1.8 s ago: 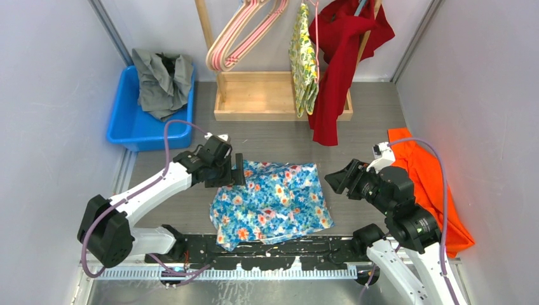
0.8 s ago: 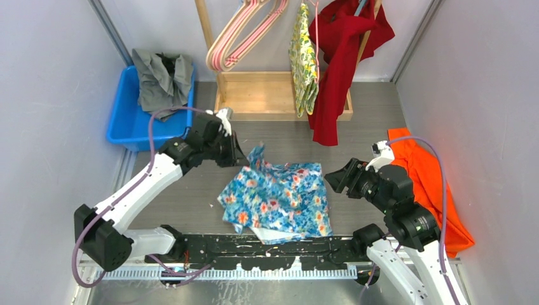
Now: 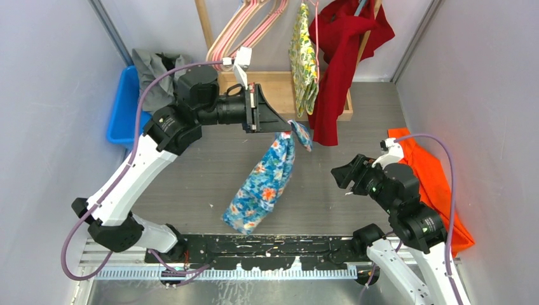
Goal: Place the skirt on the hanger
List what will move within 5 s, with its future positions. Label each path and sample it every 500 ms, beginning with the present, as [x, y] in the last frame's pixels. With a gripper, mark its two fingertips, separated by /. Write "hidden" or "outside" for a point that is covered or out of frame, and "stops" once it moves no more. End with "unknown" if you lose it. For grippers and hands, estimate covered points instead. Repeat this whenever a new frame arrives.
blue floral skirt: [265, 179] [281, 183] [264, 192] [259, 194] [259, 194] [259, 194] [259, 194] [259, 188] stops
robot's left gripper: [290, 126]/[290, 126] [257, 119]/[257, 119] [216, 168]/[223, 164] [222, 167]/[228, 164] [240, 174]/[245, 172] [238, 155]/[243, 154] [216, 142]/[220, 140] [209, 137]/[214, 135] [204, 116]/[210, 114] [183, 77]/[189, 74] [198, 61]/[204, 58]
robot's right gripper: [333, 169]/[349, 172] [336, 166]/[353, 170] [323, 171]/[339, 175] [314, 179]/[327, 182] [296, 188]/[309, 190] [294, 191]/[307, 193] [294, 190]/[307, 192] [299, 175]/[312, 180] [308, 160]/[321, 165] [314, 170]/[327, 173] [315, 175]/[328, 178]

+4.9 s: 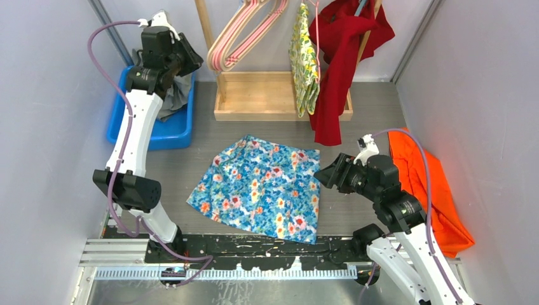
robot's left gripper: [197, 62]/[202, 59] [204, 56]/[209, 53] [187, 52]/[193, 50] [238, 64]/[244, 64] [229, 55]/[235, 56] [224, 51]/[231, 51] [223, 53]/[231, 53] [219, 51]/[226, 52] [226, 54]/[234, 55] [229, 45]/[236, 46] [239, 45]/[240, 46]

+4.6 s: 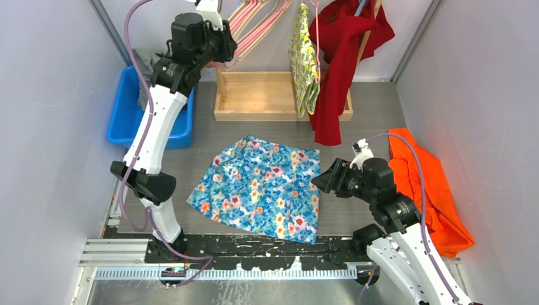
beige plastic hanger: [253, 29] [256, 29] [248, 28] [241, 62] [244, 114] [265, 150] [292, 179] [313, 203] [319, 212] stops
robot's left gripper: [229, 43]/[236, 44] [239, 45]/[240, 45] [228, 36]/[229, 36] [213, 83]/[214, 83] [211, 140]/[212, 140] [240, 177]/[241, 177] [280, 204]/[281, 204] [291, 228]/[292, 228] [298, 242]/[299, 242] [293, 239]/[293, 239] [300, 240]/[301, 240]
robot's right gripper: [312, 180]/[325, 183] [313, 181]/[325, 184] [313, 182]/[326, 185] [315, 180]/[328, 182] [317, 178]/[330, 180] [316, 175]/[329, 177] [319, 174]/[333, 175] [323, 187]/[337, 188] [325, 207]/[333, 210] [322, 209]/[330, 213] [313, 209]/[322, 212]

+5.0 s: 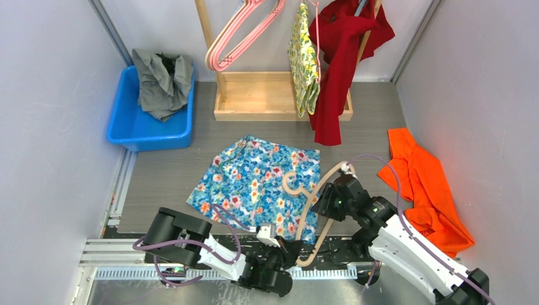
beige plastic hanger: [318, 210] [318, 210] [317, 210] [313, 201] [306, 198] [293, 192] [276, 186] [266, 182] [258, 179] [254, 177] [249, 174]
robot's left gripper: [300, 240]/[301, 240] [299, 240]/[300, 240] [297, 239]/[297, 240] [295, 229]/[296, 229] [291, 227]/[292, 227] [278, 221]/[278, 221] [264, 218]/[265, 218] [247, 215]/[248, 216] [240, 213]/[241, 213] [236, 212]/[237, 212] [235, 211]/[236, 211]
robot's right gripper: [312, 210]/[321, 213] [312, 216]/[322, 219] [312, 213]/[314, 214] [310, 207]/[312, 208] [309, 203]/[310, 203] [310, 202]/[310, 202] [312, 203]/[312, 203] [314, 204]/[314, 205] stops

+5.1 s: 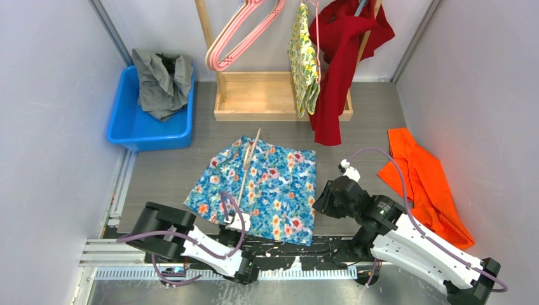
blue floral skirt: [256, 190] [256, 190] [260, 192] [267, 193] [273, 194] [272, 193] [273, 194] [276, 197] [277, 199] [276, 200] [275, 203]
beige plastic hanger: [248, 173] [248, 174] [253, 172] [256, 169] [256, 167] [258, 167] [265, 170] [271, 172] [275, 173] [273, 173] [267, 174]
robot's left gripper: [234, 211]/[235, 211] [236, 212]/[237, 213] [239, 213]/[240, 213] [240, 209]/[241, 210] [239, 204]/[240, 204] [236, 197]/[237, 197] [252, 202]/[253, 202] [259, 207]/[260, 207] [262, 208]/[263, 209] [262, 209]/[264, 209] [257, 204]/[267, 208]
robot's right gripper: [314, 206]/[320, 208] [314, 205]/[322, 207] [310, 202]/[317, 204] [311, 200]/[319, 202] [318, 198]/[326, 200] [319, 198]/[327, 200] [300, 177]/[312, 180] [270, 170]/[285, 170] [258, 189]/[274, 187] [264, 189]/[270, 188] [264, 185]/[269, 185]

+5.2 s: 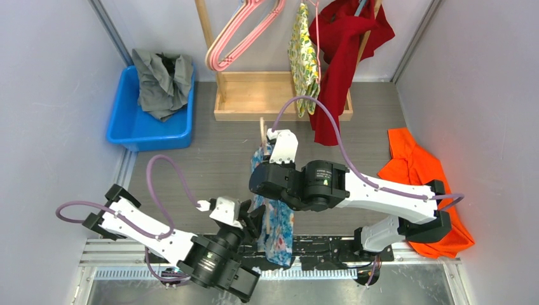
beige plastic hanger: [264, 174] [257, 195] [253, 206] [253, 206] [253, 206] [253, 206] [252, 207] [250, 203] [254, 202] [258, 200] [258, 199]
robot's left gripper: [251, 200]/[263, 204] [235, 193]/[245, 196] [217, 193]/[224, 195] [214, 196]/[221, 197] [215, 197]/[221, 198] [216, 197]/[222, 198] [217, 197]/[222, 198] [216, 196]/[221, 197] [200, 190]/[208, 191] [205, 194]/[215, 196] [213, 200]/[225, 202]
robot's right gripper: [265, 179]/[269, 179] [274, 177]/[274, 177] [258, 219]/[262, 217] [238, 228]/[246, 223] [242, 222]/[250, 219] [244, 224]/[252, 220] [244, 224]/[249, 222] [245, 220]/[249, 218] [252, 215]/[256, 213] [256, 213]/[260, 211] [256, 212]/[260, 210]

